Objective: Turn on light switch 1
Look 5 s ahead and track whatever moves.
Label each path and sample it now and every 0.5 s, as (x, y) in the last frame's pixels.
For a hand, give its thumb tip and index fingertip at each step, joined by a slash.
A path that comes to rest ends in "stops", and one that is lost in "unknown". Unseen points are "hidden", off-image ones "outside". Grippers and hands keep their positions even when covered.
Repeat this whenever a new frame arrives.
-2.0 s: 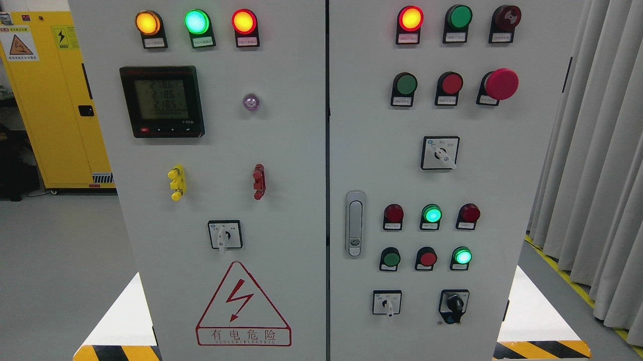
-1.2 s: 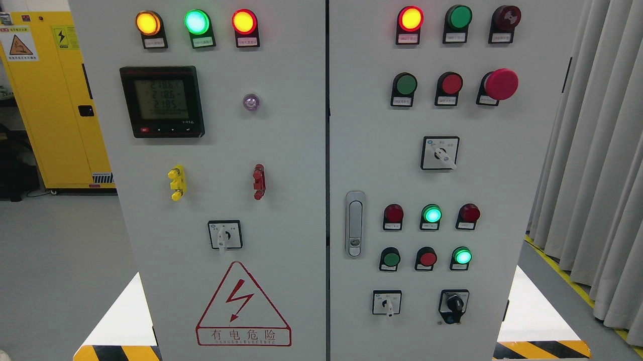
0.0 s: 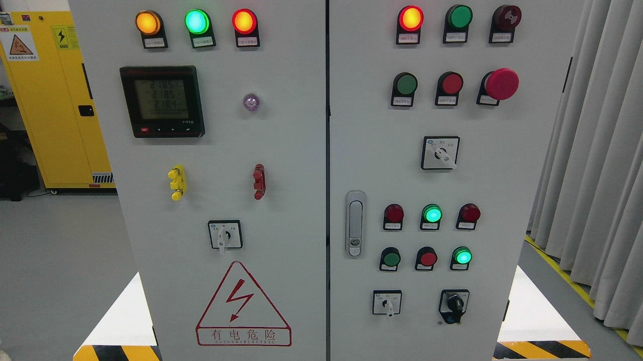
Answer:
grey robot hand: outside outside outside outside (203, 321)/(191, 327) (210, 295)/(198, 303) (216, 279)/(201, 288) (220, 267)/(204, 277) (223, 261)/(206, 270) (225, 254)/(207, 263) (227, 248)/(209, 258)

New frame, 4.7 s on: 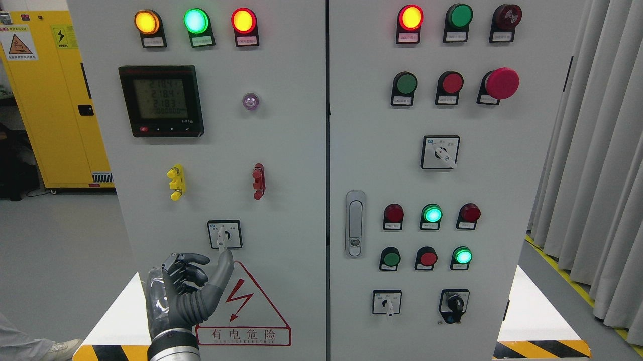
grey robot hand: (226, 251)/(208, 261) (227, 246)/(209, 256) (229, 242)/(211, 253) (230, 241)/(214, 252) (230, 239)/(215, 250) stops

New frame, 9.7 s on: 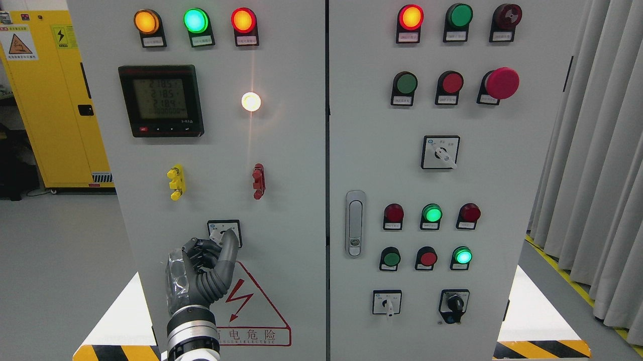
grey robot hand: (229, 231)/(220, 249) (233, 231)/(222, 250) (236, 234)/(225, 252) (235, 245)/(224, 264) outside outside outside outside outside outside outside

